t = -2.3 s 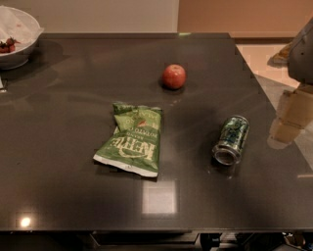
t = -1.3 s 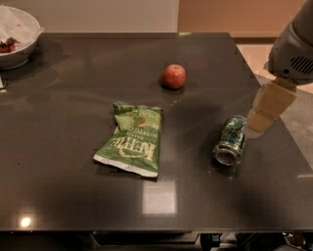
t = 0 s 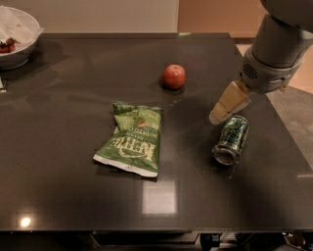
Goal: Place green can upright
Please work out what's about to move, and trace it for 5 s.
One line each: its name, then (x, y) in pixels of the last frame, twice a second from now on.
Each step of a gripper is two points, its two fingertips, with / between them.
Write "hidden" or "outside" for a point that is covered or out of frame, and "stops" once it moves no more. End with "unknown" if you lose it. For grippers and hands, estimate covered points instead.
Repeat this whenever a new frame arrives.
green can: (231, 140) (231, 140) (231, 140) (231, 140) (231, 140) (231, 140) (231, 140) (232, 141) (236, 142) (235, 139) (231, 133)
robot gripper: (212, 122)/(284, 91) (209, 119)/(288, 100) (208, 117)/(290, 104) (206, 119)/(288, 106) (203, 120)/(286, 111) (203, 121)/(286, 130) (202, 123)/(283, 143) (205, 127)/(275, 147) (219, 136)/(256, 148) (217, 134)/(253, 144) (213, 129)/(248, 135)

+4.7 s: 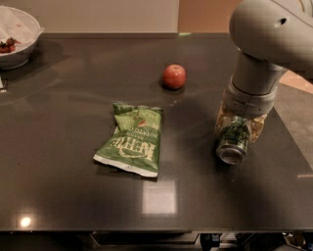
green can: (234, 138) (230, 130) (225, 122) (222, 113) (223, 106) (225, 104) (227, 103) (225, 104) (220, 106) (217, 106) (217, 107)
robot gripper: (217, 133)/(252, 142) (210, 127)/(245, 132) (205, 120)/(236, 119) (202, 111)/(226, 105) (203, 106)/(221, 97) (206, 105)/(219, 94) (207, 107)/(219, 95) (206, 107)/(218, 94) (203, 108)/(214, 93) stops

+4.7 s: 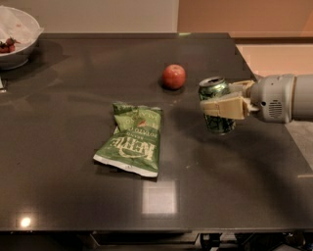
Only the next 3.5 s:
green can: (217, 105) (218, 108) (218, 113) (217, 119) (216, 125) (214, 127) (213, 128) (212, 129)
robot gripper: (202, 107)/(211, 91) (204, 110)/(213, 93) (204, 115)/(214, 97) (204, 121)/(214, 103) (203, 127)/(215, 109) (201, 129)/(214, 111) (200, 131)/(214, 113) (199, 132)/(214, 113)

